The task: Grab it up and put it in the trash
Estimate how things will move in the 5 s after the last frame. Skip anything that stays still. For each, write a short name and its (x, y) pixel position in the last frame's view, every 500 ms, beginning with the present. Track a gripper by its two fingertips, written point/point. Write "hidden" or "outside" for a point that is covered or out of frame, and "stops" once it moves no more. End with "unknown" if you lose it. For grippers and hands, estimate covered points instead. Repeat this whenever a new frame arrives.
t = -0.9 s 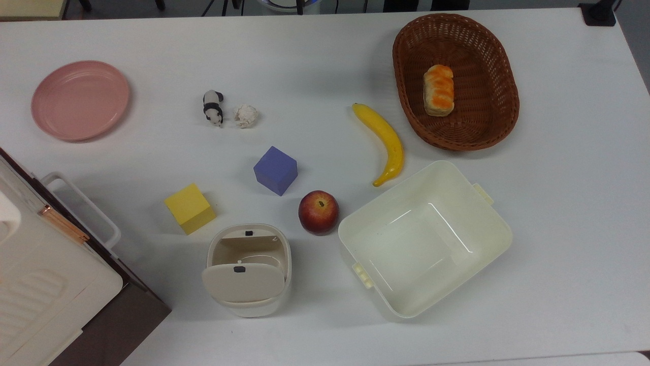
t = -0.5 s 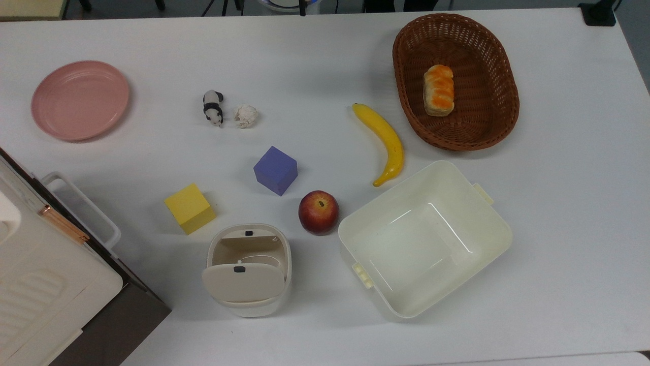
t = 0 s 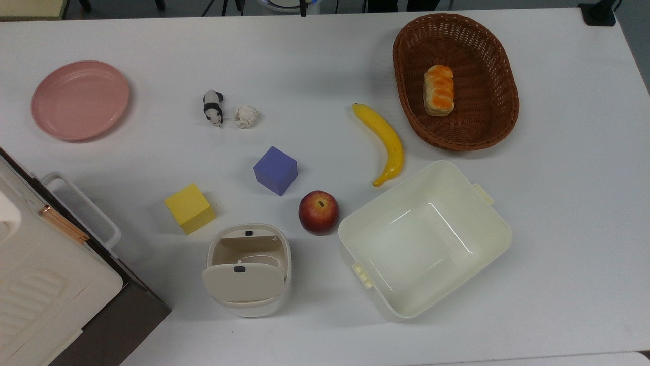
gripper: (243, 9)/(301, 14) (246, 9)/(301, 14) (242, 10)/(295, 15) (217, 39)/(258, 58) (219, 74)/(254, 97) (219, 83)/(254, 107) (219, 90)/(254, 113) (222, 102)/(256, 124) (223, 102)/(257, 124) (232, 106)/(267, 127) (234, 109)/(267, 129)

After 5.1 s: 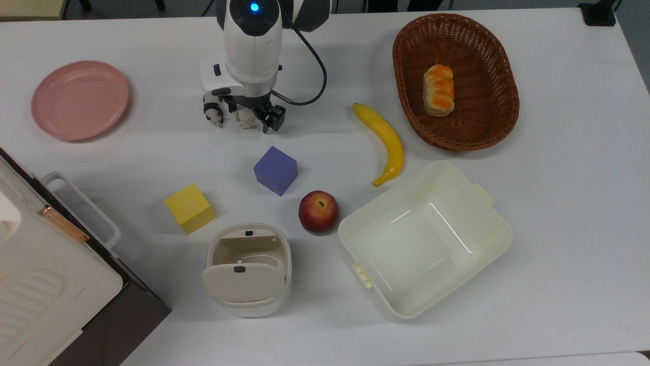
crumpled white paper ball: (246, 116) (248, 119) (242, 125) (228, 132) (225, 181) (233, 220) (240, 231) (248, 240) (265, 258) stops
gripper: (235, 110)/(266, 129) (244, 120)/(255, 127) (239, 127)/(251, 134) (226, 134)/(238, 141) (219, 184)/(234, 191) (227, 232)/(243, 237) (235, 241)/(251, 246) (230, 240)/(259, 249) (219, 231)/(271, 247) (206, 173)/(259, 195) (248, 76)/(302, 90)

